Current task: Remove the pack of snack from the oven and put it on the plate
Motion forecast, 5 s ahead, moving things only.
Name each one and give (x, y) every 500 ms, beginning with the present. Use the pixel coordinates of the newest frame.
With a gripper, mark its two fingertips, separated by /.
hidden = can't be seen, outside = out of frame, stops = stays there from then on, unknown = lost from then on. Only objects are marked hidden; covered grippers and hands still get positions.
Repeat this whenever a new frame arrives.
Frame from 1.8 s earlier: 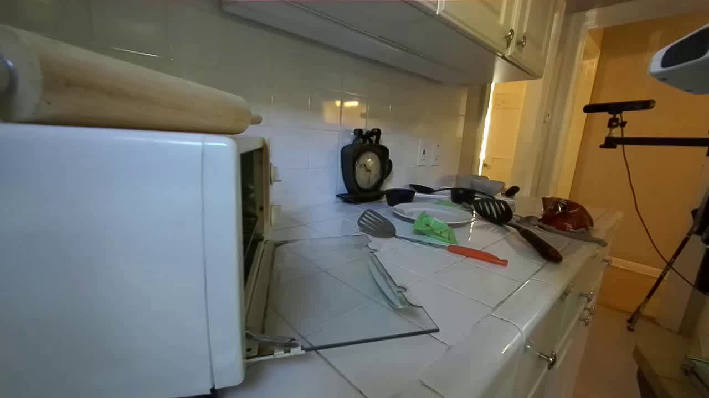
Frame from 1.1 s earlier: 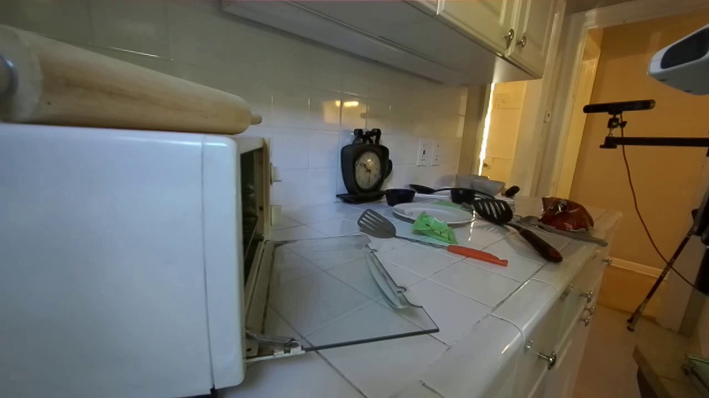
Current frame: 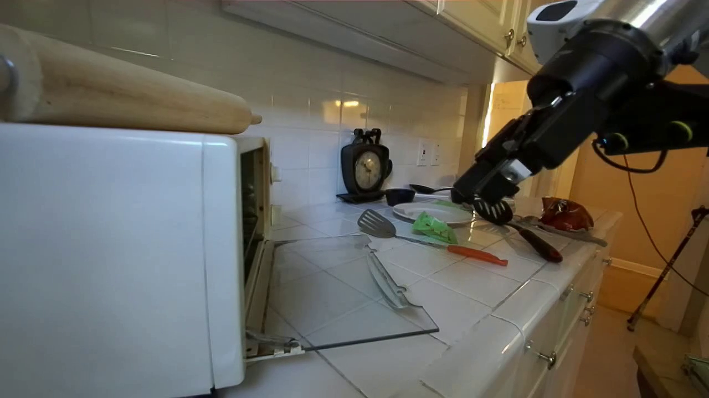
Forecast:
gripper: (459, 191)/(479, 198) (388, 187)/(394, 201) (311, 187)/(298, 210) (302, 186)/(288, 212) (270, 189)/(250, 218) (249, 193)/(227, 223) (227, 187)/(201, 217) (205, 194)/(189, 210) (192, 199)/(191, 200) (193, 199)/(193, 199) (213, 190)/(212, 190)

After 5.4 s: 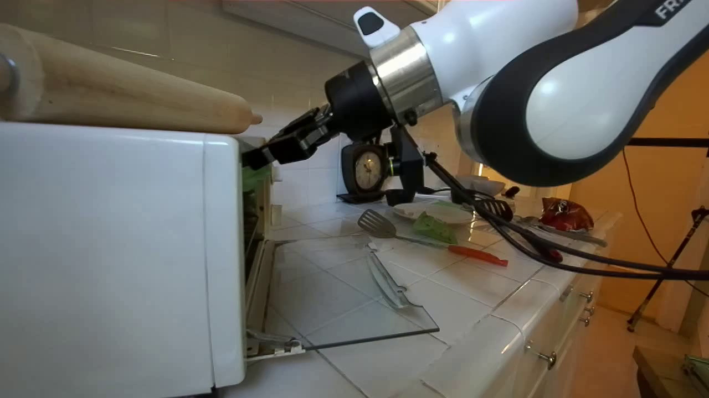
green snack pack: (240, 184) (291, 186) (342, 189) (392, 191) (435, 187) (469, 184) (463, 182) (444, 198) (428, 211) stops
gripper: (251, 160)/(250, 160) (293, 130)/(293, 130) (342, 132)/(342, 132) (411, 169)/(411, 169) (452, 159)/(452, 160) (478, 172)/(478, 172) (469, 168)/(469, 168) (451, 188)/(451, 188) (436, 204)/(436, 204) (421, 183)/(413, 187) (411, 156)/(398, 167)

